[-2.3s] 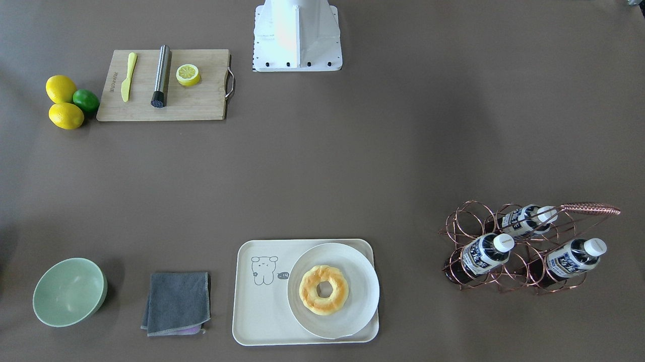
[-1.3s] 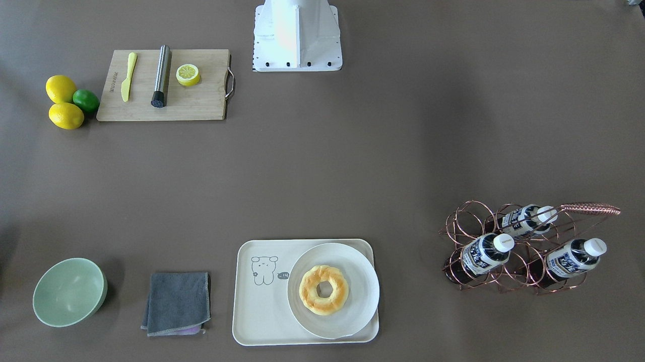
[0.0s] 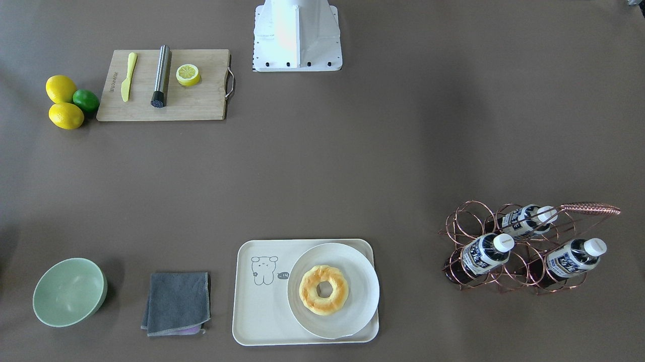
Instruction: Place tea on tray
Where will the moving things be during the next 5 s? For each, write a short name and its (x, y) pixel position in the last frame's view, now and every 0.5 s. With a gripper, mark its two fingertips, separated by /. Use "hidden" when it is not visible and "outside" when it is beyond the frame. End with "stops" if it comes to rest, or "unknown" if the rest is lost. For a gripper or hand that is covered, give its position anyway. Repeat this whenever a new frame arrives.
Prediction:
robot's left gripper: outside outside outside outside outside outside outside (637, 173)/(592, 166) (583, 191)/(540, 185) (566, 212)/(524, 206) (561, 216)/(525, 211)

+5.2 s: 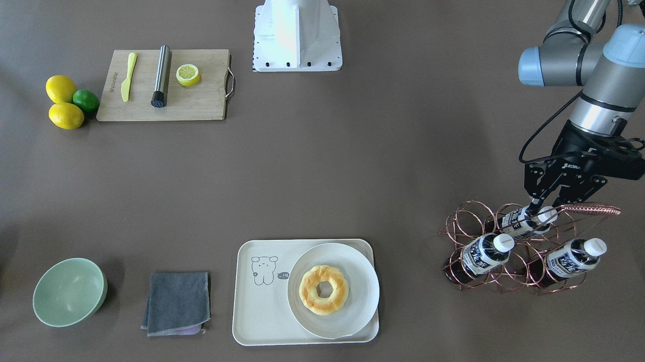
tea bottle with white cap: (517, 222) (518, 222) (519, 218) (521, 194) (523, 169) (479, 154) (381, 151) (309, 149) (298, 150) stops
robot's left gripper: (557, 216)/(528, 212) (550, 216)/(534, 214) (553, 214)/(537, 212) (578, 202)/(559, 199) (610, 160)/(589, 158) (507, 124)/(488, 121) (378, 115)/(360, 111) (311, 133)/(296, 127) (303, 134)/(290, 127) stops

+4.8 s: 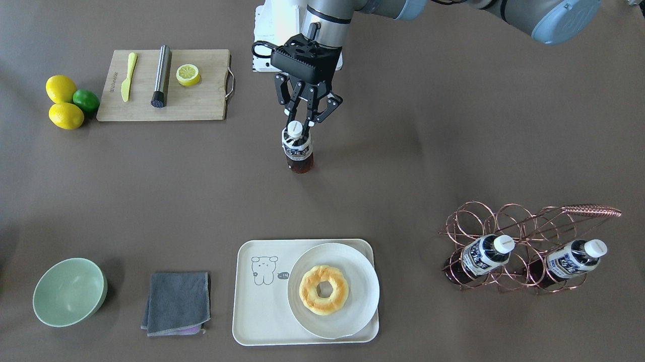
robot's left gripper: (302, 134)/(288, 128) (302, 134)/(289, 127) (301, 132)/(288, 126) (313, 133)/(281, 119) (327, 128)/(290, 112) (409, 148)/(367, 133) (509, 160)/(464, 144) (566, 165)/(521, 148) (571, 170)/(526, 153) stops
robot's right gripper: outside outside outside outside outside (6, 140)/outside (132, 136)/(90, 148) (243, 119)/(201, 126) (308, 110)/(266, 113) (326, 121)/(288, 123) (317, 125)/(291, 126)

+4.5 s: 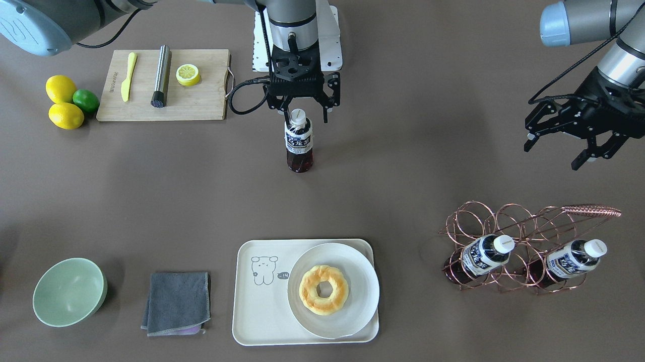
tea bottle with white cap: (298, 143) (298, 143) (295, 148) (286, 162) (278, 176) (267, 218) (255, 271) (253, 283) (255, 282) stops
robot's left gripper: (572, 167)/(527, 150) (572, 166)/(528, 149) (572, 167)/(528, 150) (571, 167)/(527, 150) (567, 158)/(526, 140) (582, 144)/(544, 126) (592, 138)/(554, 121) stops
robot's right gripper: (326, 121)/(288, 123) (317, 125)/(291, 126) (310, 123)/(288, 123) (305, 123)/(290, 123) (287, 144)/(271, 144) (276, 210)/(258, 210) (257, 263)/(238, 264) (253, 276)/(234, 277) (259, 274)/(241, 274) stops

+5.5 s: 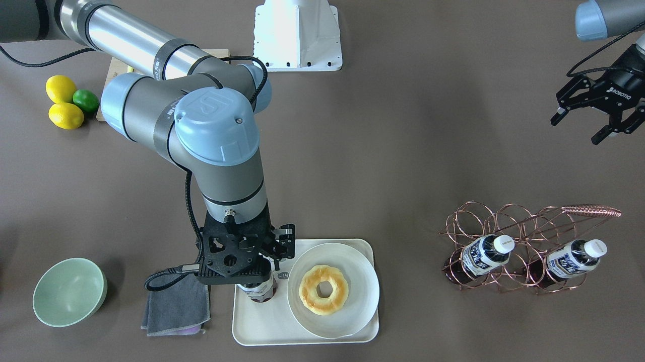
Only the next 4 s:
robot's left gripper: (592, 142)/(554, 124) (610, 140)/(571, 125) outside/(624, 125) outside outside outside outside outside outside
robot's right gripper: (274, 267)/(235, 269) (256, 244)/(201, 247) (114, 196)/(59, 203) outside outside outside outside stops

